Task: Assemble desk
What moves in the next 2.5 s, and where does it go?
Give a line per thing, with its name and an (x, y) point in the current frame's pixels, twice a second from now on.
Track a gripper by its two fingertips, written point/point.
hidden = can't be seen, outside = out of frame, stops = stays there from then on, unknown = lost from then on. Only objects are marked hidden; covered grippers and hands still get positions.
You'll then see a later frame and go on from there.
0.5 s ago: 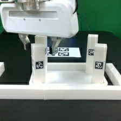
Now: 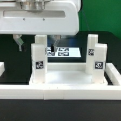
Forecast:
white desk leg: (38, 64) (38, 64) (38, 63) (37, 62) (40, 59) (43, 59)
white desk top with attached legs: (69, 71) (69, 71) (69, 71) (69, 70) (71, 68) (73, 69)
gripper: (26, 50)/(51, 51) (25, 52)/(50, 50) (31, 52)/(43, 51) (32, 50)/(42, 51) (37, 47)/(46, 49) (34, 44)/(52, 48)

